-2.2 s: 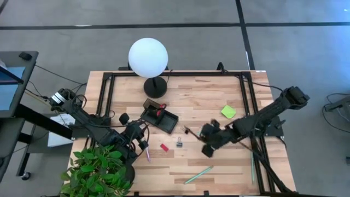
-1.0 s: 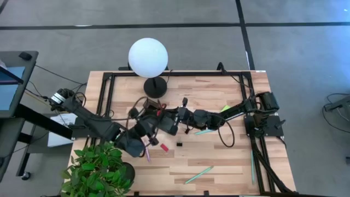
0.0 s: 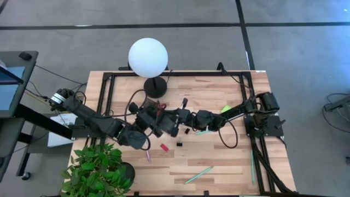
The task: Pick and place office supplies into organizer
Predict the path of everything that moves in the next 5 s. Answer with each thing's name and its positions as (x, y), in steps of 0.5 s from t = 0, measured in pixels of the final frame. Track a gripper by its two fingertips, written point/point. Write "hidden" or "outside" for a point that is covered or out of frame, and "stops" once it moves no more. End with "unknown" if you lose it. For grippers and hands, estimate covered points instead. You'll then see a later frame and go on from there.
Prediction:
robot's left gripper: (156, 104)/(163, 111) (161, 101)/(168, 109) (165, 101)/(166, 102) (154, 101)/(155, 101) (148, 102)/(149, 102) (148, 96)/(148, 96) (157, 97)/(158, 98) (157, 99)/(160, 101) (163, 99)/(168, 103) (160, 103)/(163, 108) (179, 125)/(181, 132)
robot's right gripper: (162, 111)/(162, 111) (162, 112)/(162, 112) (162, 112)/(162, 112) (169, 114)/(169, 114) (173, 139)/(173, 139) (172, 134)/(172, 134) (171, 132)/(171, 132) (171, 131)/(171, 131) (187, 123)/(187, 123) (214, 155)/(214, 155) (207, 152)/(207, 152)

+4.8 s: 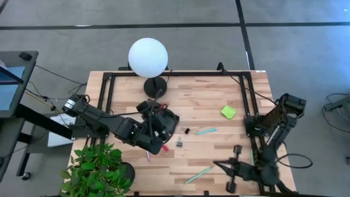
robot's left gripper: (164, 109)/(168, 115) (190, 134)/(188, 144) (192, 121)/(190, 130) (188, 118)/(187, 126) (188, 117)/(188, 126) (187, 115)/(187, 123) (187, 115)/(187, 123) (186, 115)/(187, 124) (186, 117)/(186, 125) (184, 126)/(184, 134) (182, 129)/(182, 138)
robot's right gripper: (213, 161)/(213, 161) (204, 132)/(204, 132) (193, 131)/(193, 131) (189, 131)/(189, 131) (202, 126)/(202, 126) (205, 129)/(205, 129) (205, 130)/(204, 127) (201, 133)/(201, 128) (199, 135)/(199, 130) (196, 135)/(196, 131) (196, 135)/(196, 131)

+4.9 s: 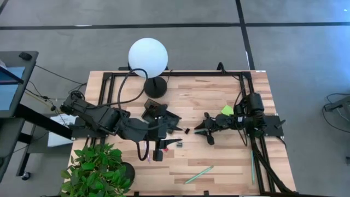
teal pen: (205, 130) hidden hidden hidden hidden (211, 141) (211, 141) (211, 141) (212, 140) (206, 137) (197, 132)
robot's left gripper: (182, 130)/(182, 139) (182, 129)/(182, 138) (182, 127)/(182, 136) (178, 126)/(179, 135) (175, 126)/(176, 134) (175, 126)/(176, 134) (175, 126)/(176, 134) (174, 128)/(175, 136) (172, 136)/(172, 144) stops
robot's right gripper: (196, 135)/(196, 131) (197, 138)/(196, 137) (195, 133)/(195, 133) (195, 131)/(195, 131) (198, 129)/(198, 125) (208, 137)/(208, 132) (210, 142)/(209, 137) (213, 140)/(213, 136) (214, 141)/(214, 137) (207, 140)/(207, 139) (195, 134)/(195, 133)

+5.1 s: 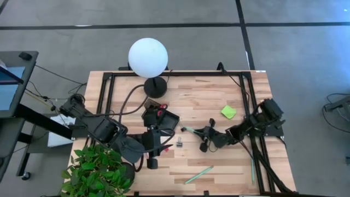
teal pen: (195, 131) (183, 121) (172, 110) (162, 104) (155, 105) (152, 112) (152, 117) hidden (153, 118) stops
robot's left gripper: (172, 136)/(173, 145) (168, 119)/(171, 126) (152, 107)/(157, 114) (142, 103)/(148, 110) (142, 103)/(147, 110) (141, 102)/(146, 109) (141, 102)/(146, 109) (140, 102)/(145, 109) (141, 103)/(145, 110) (141, 104)/(146, 111) (143, 108)/(147, 115)
robot's right gripper: (193, 132)/(194, 131) (186, 128)/(186, 127) (167, 111)/(167, 110) (166, 101)/(166, 100) (160, 107)/(160, 106) (159, 106)/(159, 104) (153, 108)/(154, 105) (157, 123)/(156, 120) (165, 134)/(165, 131) (185, 99)/(186, 96) (188, 110)/(189, 108)

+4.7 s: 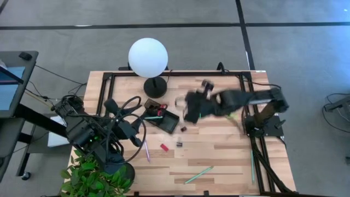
robot's left gripper: (142, 105)/(146, 112) (144, 110)/(148, 117) (145, 112)/(149, 120) stops
robot's right gripper: (187, 100)/(188, 98) (181, 111)/(182, 109) (166, 121)/(167, 119) (161, 120)/(162, 116) (162, 119)/(163, 115) (161, 118)/(162, 114) (160, 117)/(161, 113) (160, 119)/(162, 115) (158, 118)/(159, 114) (160, 117)/(161, 114) (161, 118)/(162, 114)

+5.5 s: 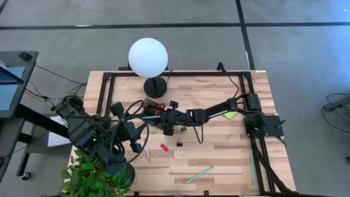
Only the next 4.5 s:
teal pen: (151, 117) (151, 117) (151, 117) (151, 116) (151, 116) (151, 117) (151, 114) (153, 106) (156, 101) (156, 101)
robot's right gripper: (159, 118)/(160, 114) (159, 118)/(159, 114) (159, 117)/(159, 114) (160, 116)/(160, 114) (160, 115)/(160, 115) (159, 119)/(159, 119) (153, 118)/(153, 118) (159, 104)/(159, 104) (159, 98)/(159, 98) (161, 100)/(161, 100)

